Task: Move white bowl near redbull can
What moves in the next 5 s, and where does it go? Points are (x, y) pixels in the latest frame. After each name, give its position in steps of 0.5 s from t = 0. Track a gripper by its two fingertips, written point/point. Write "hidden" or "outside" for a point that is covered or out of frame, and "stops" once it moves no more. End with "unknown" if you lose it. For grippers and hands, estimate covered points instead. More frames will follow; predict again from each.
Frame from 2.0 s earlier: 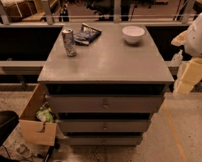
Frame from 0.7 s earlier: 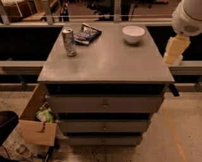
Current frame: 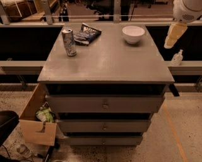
robot gripper: (167, 47)/(175, 4) (159, 49)/(164, 12) (155, 49)/(160, 12) (150, 50)/(153, 15) (143, 51)/(145, 17) (140, 52)/(140, 18) (137, 52)/(135, 19) (136, 53)/(132, 21) (136, 52)/(130, 24) (134, 48)/(130, 28) (132, 45)/(131, 32)

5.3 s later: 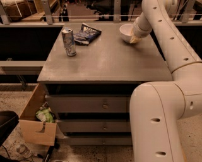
white bowl: (130, 33) (132, 30) (136, 23) (137, 15) (131, 13) (120, 16) (108, 22) (98, 34) (92, 44) (91, 47) (91, 50)
robot gripper: (130, 42)/(131, 34) (133, 40)/(133, 31) (137, 34)/(138, 25) (139, 27)/(139, 18) (133, 26)/(134, 16) (123, 31)/(124, 20) (111, 37)/(113, 26) (103, 47)/(103, 37) (98, 57)/(97, 47) (98, 59)/(96, 49) (98, 60)/(95, 51)

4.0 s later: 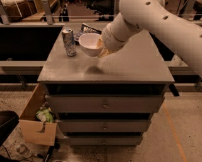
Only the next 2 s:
white bowl: (92, 44) (91, 47) (91, 50) (91, 52) (91, 56)
robot gripper: (98, 57)/(97, 47) (98, 59)/(96, 49) (98, 60)/(95, 51) (101, 65)/(92, 49) (109, 74)/(86, 40)

